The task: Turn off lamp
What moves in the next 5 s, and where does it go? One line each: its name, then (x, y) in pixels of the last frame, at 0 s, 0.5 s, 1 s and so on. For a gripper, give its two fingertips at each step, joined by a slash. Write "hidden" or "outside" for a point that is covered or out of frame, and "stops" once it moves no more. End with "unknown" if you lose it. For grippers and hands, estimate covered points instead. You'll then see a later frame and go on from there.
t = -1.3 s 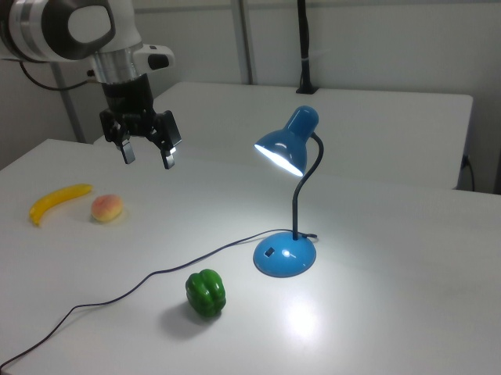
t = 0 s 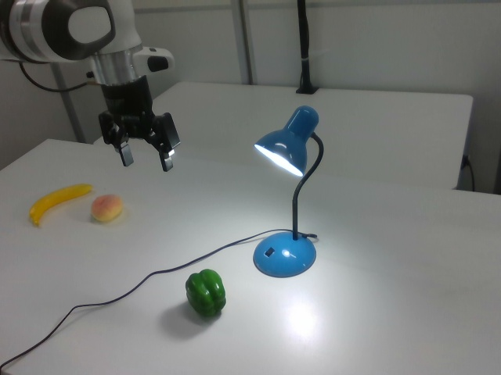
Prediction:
robot gripper: (128, 164)/(168, 169) (128, 164)/(168, 169) (137, 170)/(160, 173) (148, 176)/(161, 177) (160, 181)/(165, 181) (197, 215)/(200, 214) (228, 241)/(231, 239) (243, 246)/(246, 244) (258, 252)/(261, 249) (267, 255)/(270, 252) (259, 251)/(262, 249)

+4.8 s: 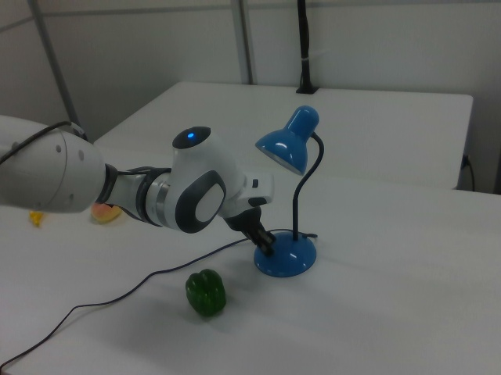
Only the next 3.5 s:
robot gripper: (267, 255)/(270, 252) (247, 245)/(250, 243) (228, 235)/(231, 233) (208, 225)/(211, 223) (181, 204)/(187, 204) (154, 183)/(163, 184) (140, 172)/(160, 174) (133, 166)/(167, 169)

